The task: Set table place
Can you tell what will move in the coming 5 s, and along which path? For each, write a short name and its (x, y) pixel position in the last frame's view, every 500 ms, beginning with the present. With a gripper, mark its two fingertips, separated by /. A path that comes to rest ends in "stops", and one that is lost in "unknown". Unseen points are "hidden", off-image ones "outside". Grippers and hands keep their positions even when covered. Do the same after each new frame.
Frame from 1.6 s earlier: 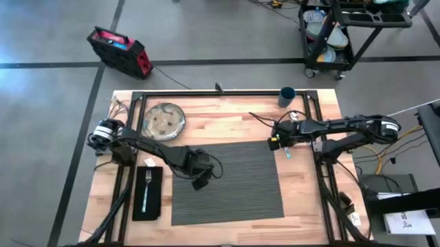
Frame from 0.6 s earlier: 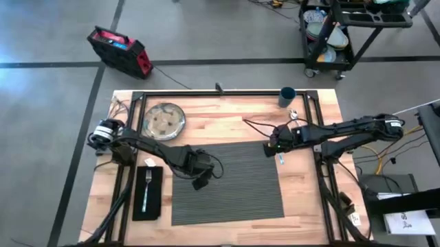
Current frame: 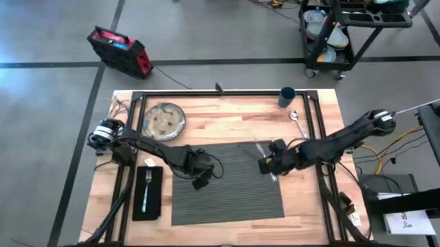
knife with light blue handle: (265, 161) (252, 169) (244, 174) stops
left gripper: (208, 176)/(211, 169) (208, 176)/(211, 169) (208, 176)/(211, 169) (208, 176)/(211, 169) (203, 170)/(206, 164) (191, 158)/(193, 151) (187, 155)/(189, 149) (189, 159)/(191, 154) (189, 162)/(192, 157) (192, 164)/(194, 158) (200, 163)/(202, 158)
right gripper: (267, 168)/(271, 167) (253, 178)/(256, 177) (244, 183)/(248, 183) (243, 184)/(248, 183) (245, 178)/(253, 177) (254, 163)/(263, 162) (268, 148)/(278, 146) (284, 134)/(294, 132) (292, 127)/(301, 126) (295, 125)/(304, 123) (293, 124)/(303, 122)

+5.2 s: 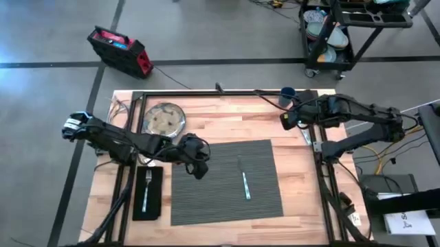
spoon with light blue handle: (300, 127) (300, 127) (300, 127) (300, 127) (300, 127) (300, 127) (300, 127) (298, 128) (297, 128) (294, 128) (288, 144)
left gripper: (205, 162)/(207, 157) (215, 159)/(214, 154) stops
right gripper: (293, 124)/(302, 122) (287, 118)/(297, 115) (287, 110)/(296, 106) (290, 118)/(300, 114) (292, 125)/(302, 121) (295, 127)/(304, 123) (298, 130)/(304, 127) (297, 131)/(301, 129) (296, 132)/(299, 132) (293, 133)/(296, 132) (287, 151)/(290, 150)

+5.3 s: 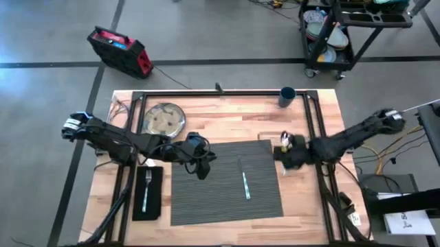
spoon with light blue handle: (285, 153) (274, 166) (268, 168) (266, 171) stops
left gripper: (216, 158)/(214, 154) (217, 158)/(215, 153) (217, 157)/(215, 152) (217, 157)/(215, 152) (218, 157)/(215, 152) (218, 157)/(215, 152) (205, 157)/(203, 152) (190, 156)/(189, 150) (186, 157)/(186, 152) (186, 160)/(186, 154) (186, 161)/(186, 155)
right gripper: (283, 160)/(287, 160) (273, 173)/(277, 173) (267, 176)/(270, 175) (264, 178)/(268, 178) (262, 178)/(269, 177) (263, 173)/(271, 172) (270, 155)/(279, 156) (253, 168)/(263, 167) (241, 179)/(251, 176) (240, 181)/(249, 179) (243, 182)/(249, 180)

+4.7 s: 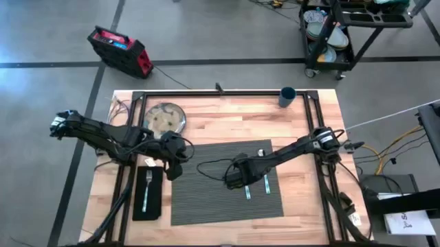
knife with light blue handle: (243, 175) (244, 174) (249, 170) (251, 171) (251, 173) stops
left gripper: (186, 160)/(186, 154) (186, 162)/(186, 156) (186, 162)/(186, 156) (186, 162)/(186, 156) (185, 163)/(186, 157) (185, 163)/(186, 158) (187, 163)/(188, 158) (201, 164)/(201, 159) (199, 163)/(203, 154) (191, 154)/(195, 146) (183, 145)/(186, 139)
right gripper: (241, 182)/(249, 180) (245, 182)/(248, 180) (249, 178)/(252, 177) (251, 178)/(254, 177) (249, 180)/(253, 179) (248, 180)/(254, 180) (248, 175)/(257, 174) (259, 159)/(268, 158) (291, 145)/(300, 145) stops

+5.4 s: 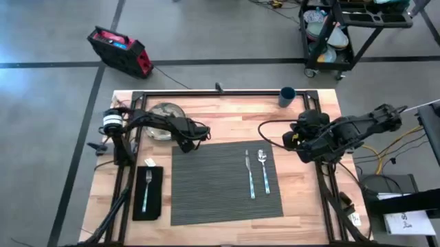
round patterned plate: (164, 121) (162, 119) (166, 122) (189, 134) (198, 146) (205, 160) (208, 172) (208, 178) stops
left gripper: (176, 138)/(179, 133) (174, 135)/(176, 132) (177, 137)/(179, 134) (194, 150)/(196, 146) (197, 163)/(199, 160) (202, 178)/(204, 175) (205, 191)/(207, 187) (212, 197)/(215, 191) (221, 196)/(225, 190) (222, 188)/(224, 184) (213, 154)/(215, 150)
right gripper: (294, 147)/(302, 146) (293, 147)/(302, 146) (292, 148)/(301, 147) (292, 148)/(301, 148) (292, 149)/(301, 148) (292, 149)/(301, 148) (292, 149)/(301, 148) (292, 149)/(301, 147) (290, 148)/(299, 146) (286, 150)/(295, 147) (281, 152)/(290, 149)

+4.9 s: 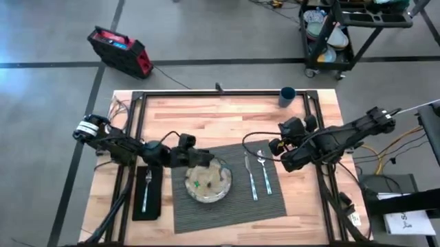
left gripper: (212, 159)/(214, 155) (217, 143)/(219, 140) (224, 143)/(226, 140) (221, 151)/(223, 147) (213, 140)/(216, 135) (214, 102)/(215, 99) (194, 89)/(193, 83) (188, 90)/(183, 81) stops
right gripper: (281, 152)/(290, 149) (281, 152)/(290, 149) (281, 153)/(290, 149) (281, 153)/(290, 150) (279, 149)/(288, 147) (276, 141)/(285, 140) (275, 137)/(284, 137) stops

